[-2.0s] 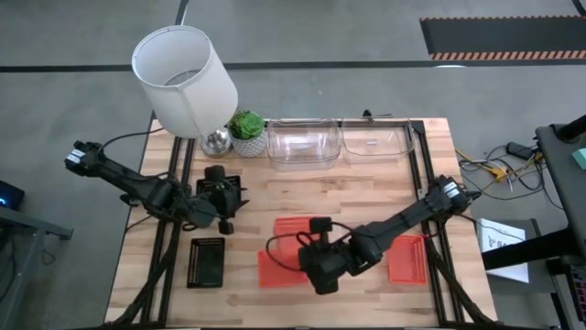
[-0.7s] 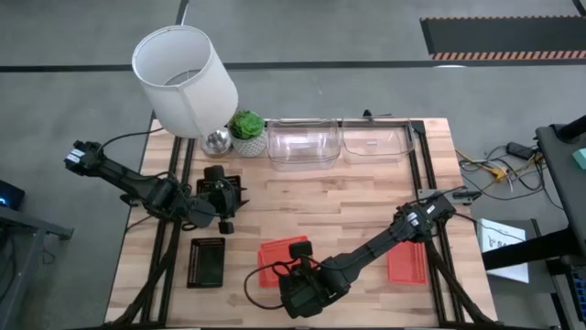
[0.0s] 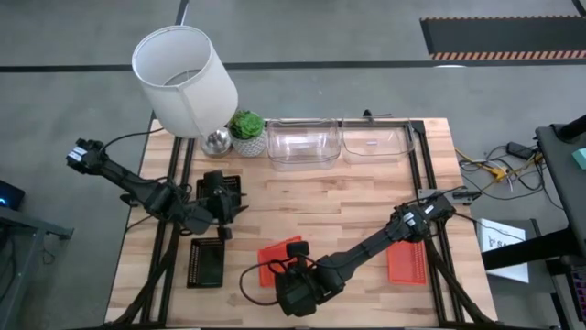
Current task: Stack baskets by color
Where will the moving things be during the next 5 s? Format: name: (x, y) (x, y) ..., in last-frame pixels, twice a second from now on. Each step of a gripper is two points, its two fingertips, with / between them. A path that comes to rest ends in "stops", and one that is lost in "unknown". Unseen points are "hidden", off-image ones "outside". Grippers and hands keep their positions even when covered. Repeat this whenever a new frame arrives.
black plastic basket: (206, 262) (206, 262) (206, 262) (206, 262) (206, 262) (206, 262) (206, 262) (206, 262) (206, 261) (205, 258) (220, 238)
robot's left gripper: (246, 194)/(247, 203) (246, 197)/(247, 206) (247, 200)/(248, 210) (248, 201)/(249, 211) (256, 210)/(258, 220) (238, 228)/(241, 232) (225, 255)/(227, 257) (221, 260)/(229, 265) (222, 260)/(228, 264) (219, 264)/(219, 264) (223, 253)/(223, 253)
robot's right gripper: (288, 278)/(288, 274) (297, 271)/(296, 266) (306, 260)/(306, 260) (307, 261)/(307, 261) (310, 248)/(310, 248) (323, 223)/(323, 223) (331, 219)/(331, 218) stops

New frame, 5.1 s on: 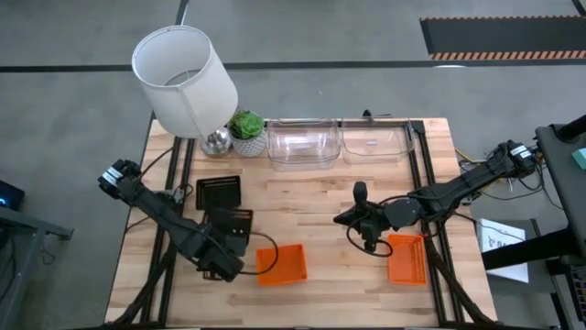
black plastic basket: (228, 229) (218, 194) (214, 188) (215, 189) stops
robot's left gripper: (227, 243)/(227, 243) (217, 210)/(217, 210) (217, 201)/(217, 201) (217, 203)/(217, 203) (218, 201)/(218, 204) (245, 204)/(246, 209) (282, 202)/(283, 209) stops
robot's right gripper: (334, 219)/(334, 219) (337, 218)/(337, 218) (337, 218)/(337, 218) (335, 210)/(335, 210) (335, 209)/(335, 209) (335, 210)/(335, 210) (335, 211)/(335, 211) (336, 235)/(336, 235) (359, 248)/(360, 247) (380, 264)/(387, 258) (387, 265)/(395, 259)

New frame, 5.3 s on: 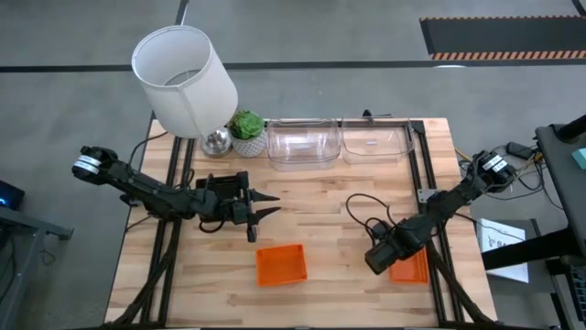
orange plastic basket: (407, 258) (405, 250) (369, 230) (338, 231) (307, 232) (297, 236) (291, 238) (287, 228) (284, 220) stops
robot's left gripper: (279, 199)/(280, 205) (279, 199)/(280, 205) (278, 208)/(279, 215) (267, 229)/(266, 235) (254, 219)/(254, 225) (256, 226)/(256, 232) (260, 237)/(260, 244) (277, 249)/(276, 265) (277, 218)/(279, 233) (286, 206)/(287, 217) (285, 208)/(286, 217)
robot's right gripper: (387, 262)/(391, 259) (386, 260)/(386, 260) (356, 242)/(356, 242) (321, 242)/(321, 241) (307, 247)/(307, 247) (301, 256)/(301, 255) (296, 259)/(295, 257) (296, 258)/(296, 258) (323, 252)/(323, 252) (337, 251)/(337, 251) (345, 247)/(345, 247)

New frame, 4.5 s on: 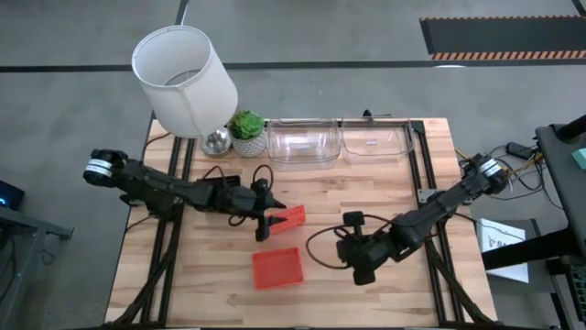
orange plastic basket: (285, 219) (285, 219) (282, 212) (278, 199) (282, 200) (285, 201) (288, 207) (291, 241) (286, 256) (279, 259) (277, 264)
robot's left gripper: (286, 206)/(287, 217) (285, 208)/(286, 217) (286, 212)/(286, 217) (285, 218)/(285, 218) (280, 208)/(280, 218) (283, 213)/(283, 214) (289, 220)/(289, 220) (294, 260)/(294, 260) (286, 274)/(286, 274) (282, 280)/(282, 280) (279, 281)/(279, 281)
robot's right gripper: (337, 251)/(337, 251) (345, 247)/(345, 247) (345, 247)/(345, 247) (345, 247)/(345, 247) (345, 245)/(345, 245) (345, 245)/(345, 245) (341, 241)/(341, 241) (342, 237)/(342, 237) (347, 233)/(347, 233) stops

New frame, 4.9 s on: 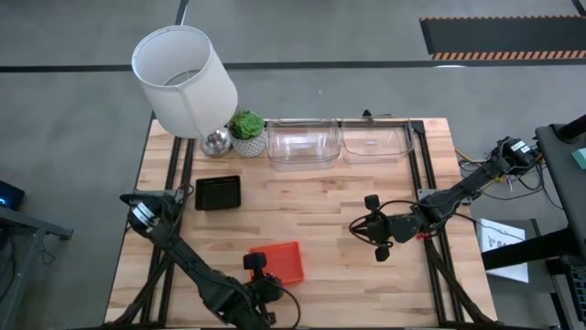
robot's left gripper: (280, 282)/(280, 282) (280, 282)/(280, 282) (278, 279)/(278, 283) (276, 276)/(277, 288) (300, 273)/(299, 278) (279, 218)/(279, 220) (252, 194)/(252, 196) (248, 191)/(249, 192) (247, 186)/(247, 187) (247, 186)/(247, 188) (250, 189)/(251, 190)
robot's right gripper: (349, 232)/(349, 232) (349, 232)/(349, 232) (349, 232)/(349, 232) (348, 232)/(348, 232) (343, 230)/(343, 230) (334, 204)/(334, 204) (336, 158)/(336, 158) (366, 156)/(368, 148) (367, 158)/(368, 150) (366, 158)/(366, 155) (367, 157)/(367, 157)

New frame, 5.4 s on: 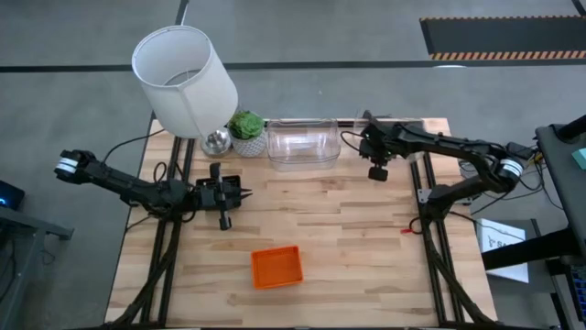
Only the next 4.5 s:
clear plastic bin: (388, 137) (384, 131) (380, 125) (371, 121) (340, 126) (309, 131) (308, 133) (305, 135) stops
robot's left gripper: (251, 190)/(251, 191) (249, 188)/(249, 189) (242, 180)/(242, 181) stops
robot's right gripper: (370, 154)/(370, 154) (376, 145)/(376, 145) (374, 133)/(374, 133) (347, 132)/(347, 132) (316, 144)/(316, 144) (305, 151)/(305, 151) (303, 150)/(303, 150) (299, 154)/(299, 154) stops

